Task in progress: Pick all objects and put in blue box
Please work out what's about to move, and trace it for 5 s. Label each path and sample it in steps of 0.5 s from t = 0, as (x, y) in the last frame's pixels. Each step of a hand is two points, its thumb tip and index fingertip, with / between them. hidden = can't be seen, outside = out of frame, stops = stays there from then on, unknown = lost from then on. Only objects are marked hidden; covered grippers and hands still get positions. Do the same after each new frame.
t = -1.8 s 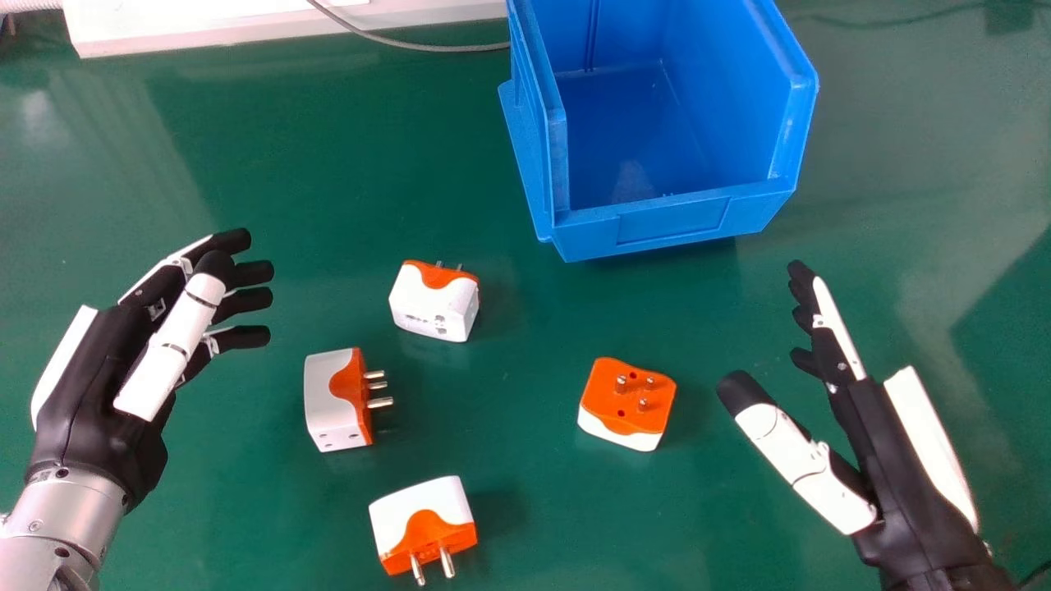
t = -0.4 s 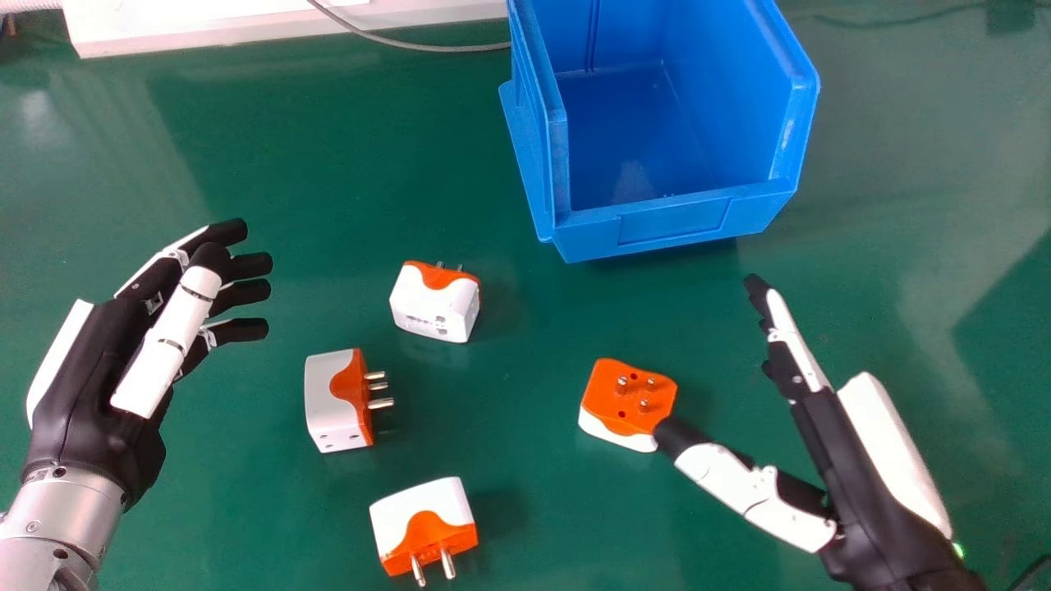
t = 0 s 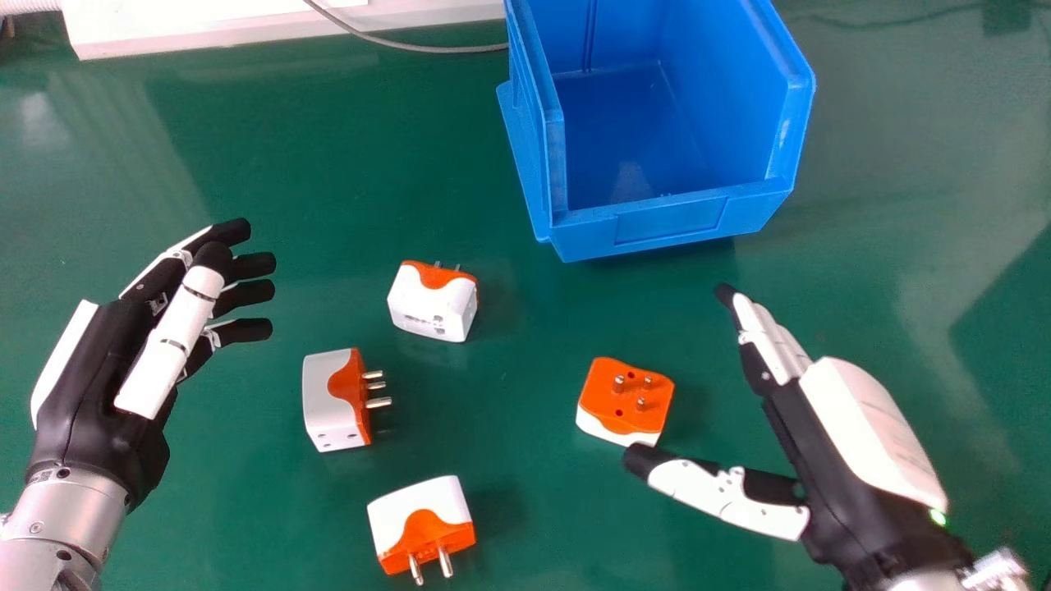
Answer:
left robot hand: (218, 250)/(246, 228) (220, 248)/(251, 227) (225, 243)/(256, 225) (223, 235)/(253, 217) (220, 233)/(249, 217) (218, 228)/(246, 213) (221, 220)/(248, 208) (225, 215)/(252, 205) (227, 212)/(253, 202) stops
right robot hand: (629, 456)/(721, 289) (593, 448)/(690, 276) (590, 466)/(663, 302) (594, 445)/(642, 291) (597, 452)/(635, 310) (598, 467)/(626, 333) (593, 483)/(611, 347) (594, 476)/(604, 343) (600, 467)/(603, 338) (605, 467)/(588, 340) (607, 467)/(577, 342)

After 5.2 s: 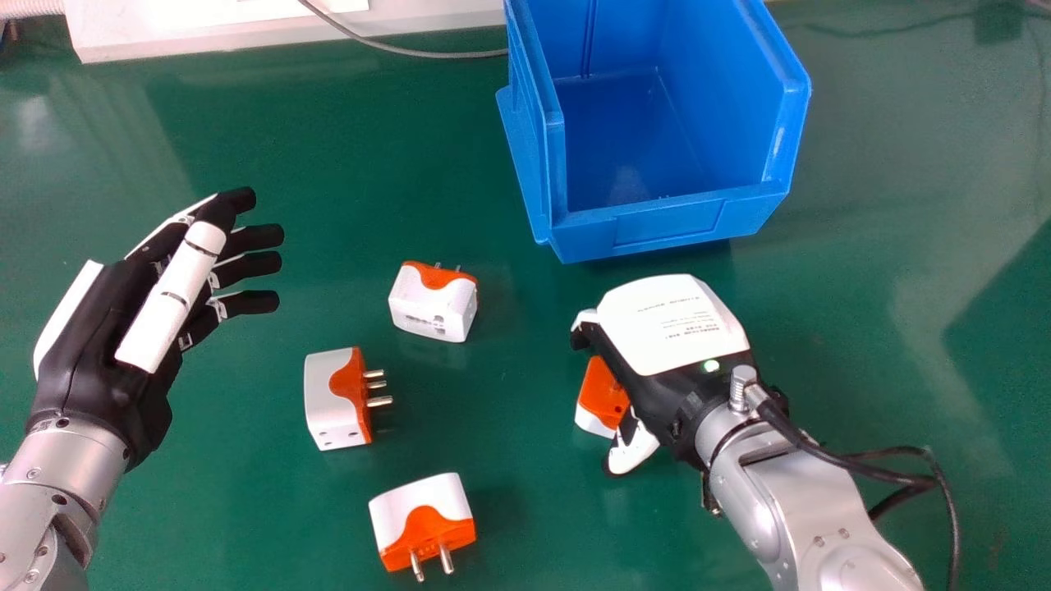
white and orange plug adapter: (621, 399) (627, 414) (631, 410) (649, 408) (674, 379) (685, 312) (696, 245) (789, 286) (844, 310) stops
right robot hand: (608, 466)/(576, 341) (606, 468)/(593, 371) (608, 465)/(601, 369) (622, 461)/(622, 371) (640, 429)/(651, 341) (645, 362)/(661, 266) (649, 294)/(672, 190) (660, 147)/(688, 71) (664, 63)/(695, 0) (661, 87)/(694, 0) (659, 127)/(683, 23)

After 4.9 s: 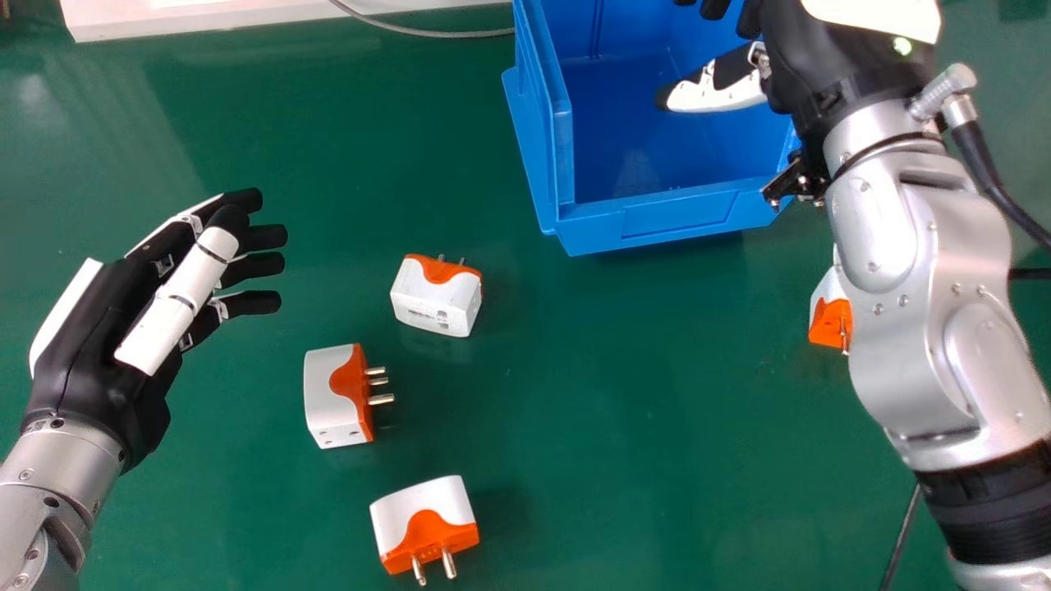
right robot hand: (660, 99)/(677, 0) (657, 242)/(707, 115) (659, 329)/(808, 156) (667, 341)/(908, 144) (672, 348)/(902, 163) (714, 341)/(941, 177) (732, 336)/(943, 204) (741, 345)/(926, 234) (749, 355)/(911, 250) (762, 355)/(903, 249) (772, 353)/(893, 242)

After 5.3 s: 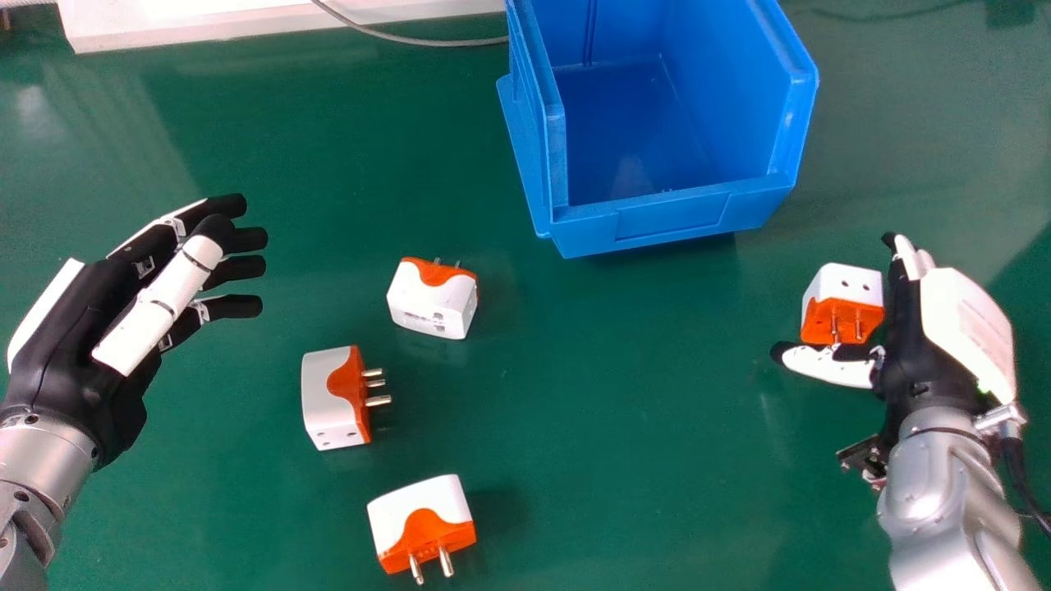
white and orange plug adapter: (842, 307) (841, 305) (841, 308) (841, 311) (841, 314) (799, 292) (757, 271) (714, 250) (678, 117) (659, 57) (677, 38)
left robot hand: (222, 222)/(243, 204) (225, 220)/(245, 200) (226, 219)/(244, 199) (227, 219)/(244, 198) (228, 218)/(243, 197) (230, 222)/(243, 198) (233, 225)/(243, 199) (235, 228)/(243, 200) (241, 227)/(250, 197) (248, 235)/(251, 202) (248, 237)/(253, 202)
right robot hand: (775, 351)/(888, 238) (788, 358)/(875, 245) (792, 359)/(870, 256) (795, 360)/(865, 268) (798, 361)/(860, 279) (750, 344)/(818, 254) (703, 326)/(776, 229) (655, 309)/(734, 204) (629, 182)/(701, 57) (624, 126)/(686, 0) (648, 103)/(697, 0)

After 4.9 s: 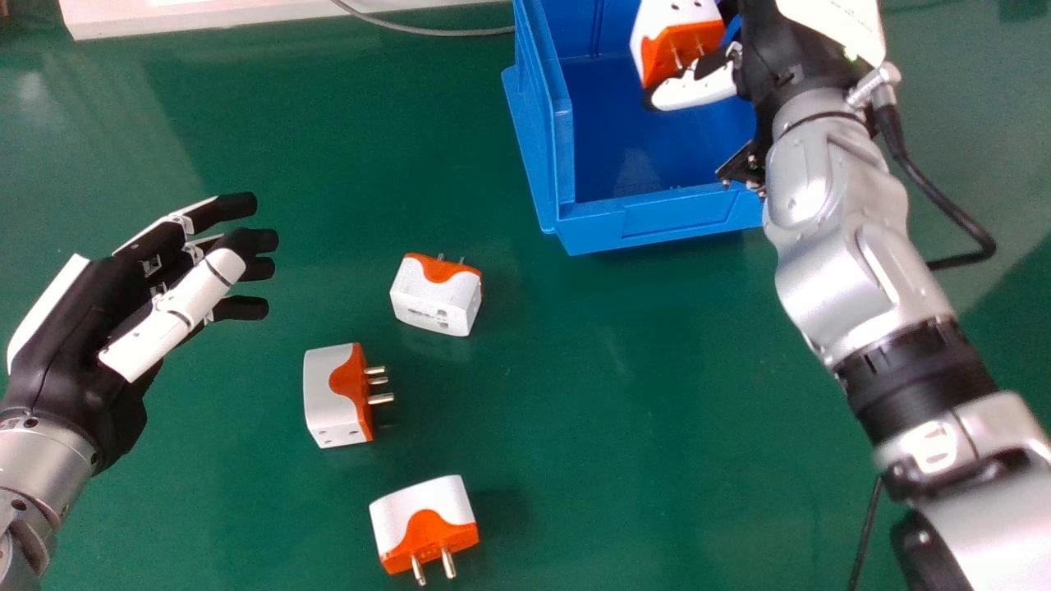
white and orange plug adapter: (677, 36) (678, 43) (672, 46) (654, 41) (639, 85) (628, 158) stops
left robot hand: (248, 236)/(253, 202) (249, 238)/(254, 203) (252, 236)/(256, 202) (256, 232)/(260, 199) (261, 231)/(264, 199) (267, 232)/(268, 199) (273, 233)/(273, 201) (275, 233)/(274, 202) (277, 236)/(274, 203) stops
right robot hand: (647, 102)/(696, 0) (651, 106)/(698, 0) (646, 107)/(692, 0) (628, 102)/(674, 0) (617, 99)/(658, 0) (613, 92)/(648, 0) (619, 70)/(680, 0) (621, 149)/(727, 9) (621, 317)/(735, 73) (597, 401)/(693, 180) (572, 479)/(647, 290)

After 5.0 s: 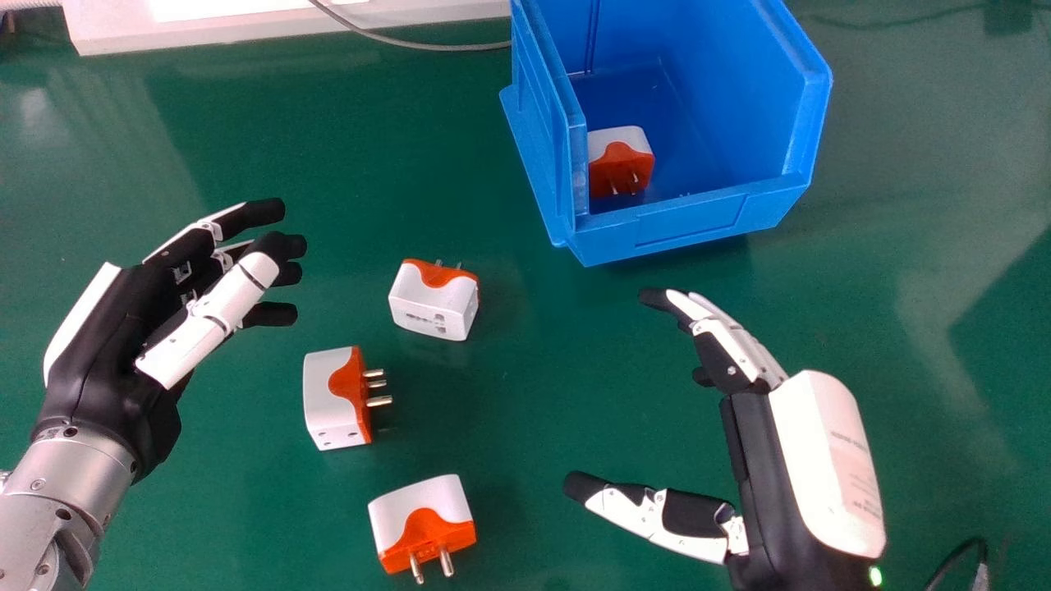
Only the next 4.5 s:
left robot hand: (282, 240)/(281, 209) (284, 243)/(281, 215) (287, 238)/(282, 209) (293, 230)/(286, 200) (291, 219)/(282, 191) (292, 212)/(282, 187) (295, 210)/(287, 185) (301, 208)/(292, 184) (307, 203)/(297, 180) (310, 198)/(300, 175)
right robot hand: (570, 484)/(644, 297) (568, 481)/(640, 294) (522, 488)/(570, 302) (474, 452)/(479, 268) (452, 418)/(422, 253) (452, 390)/(404, 242) (457, 360)/(410, 223) (445, 338)/(396, 212) (453, 343)/(397, 217) (466, 350)/(407, 233)

